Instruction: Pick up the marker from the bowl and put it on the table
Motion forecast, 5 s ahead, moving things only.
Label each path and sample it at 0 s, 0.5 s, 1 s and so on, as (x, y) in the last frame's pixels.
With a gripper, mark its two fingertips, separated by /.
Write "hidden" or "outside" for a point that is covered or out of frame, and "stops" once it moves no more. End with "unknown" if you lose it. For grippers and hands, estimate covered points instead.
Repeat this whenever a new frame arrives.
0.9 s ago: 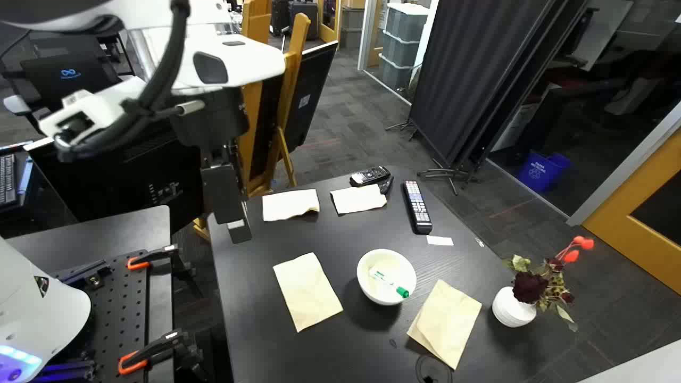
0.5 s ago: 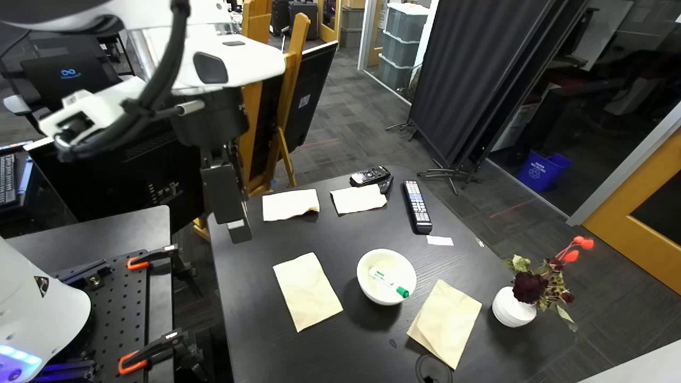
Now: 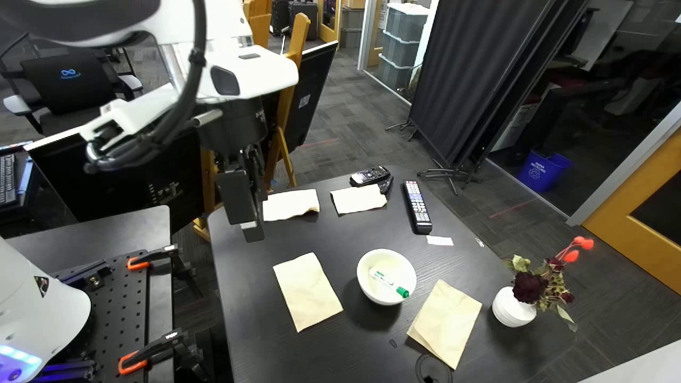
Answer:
gripper: (260, 237)/(263, 201) (302, 243)/(313, 209) (349, 251)/(362, 220) (369, 254)/(382, 223) (369, 257)/(383, 227) (365, 266)/(383, 237) (369, 275)/(386, 251) (371, 288)/(388, 267) (377, 289)/(394, 269) (386, 281)/(400, 262) (388, 281)/(401, 263)

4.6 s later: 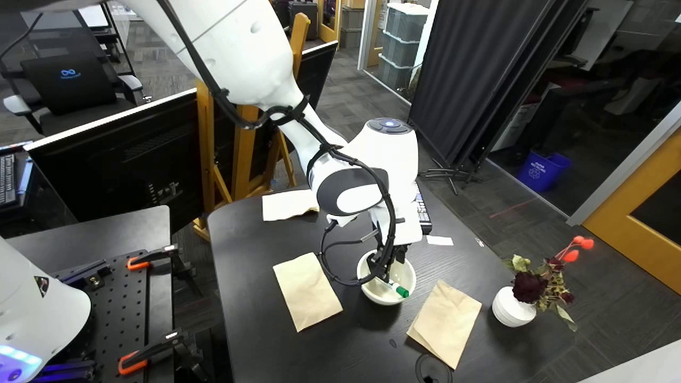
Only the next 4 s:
white marker with green cap: (389, 282) (396, 278) (402, 274) (401, 258) (385, 220) (363, 197) (331, 206) (319, 216) (323, 223)
gripper: (386, 280)/(400, 262) (388, 281)/(401, 264) (392, 279)/(396, 273) (405, 269)/(410, 263) (397, 225)/(400, 219) (354, 198)/(354, 192) (327, 212)/(326, 206) (315, 223)/(314, 217) (319, 227)/(318, 221)

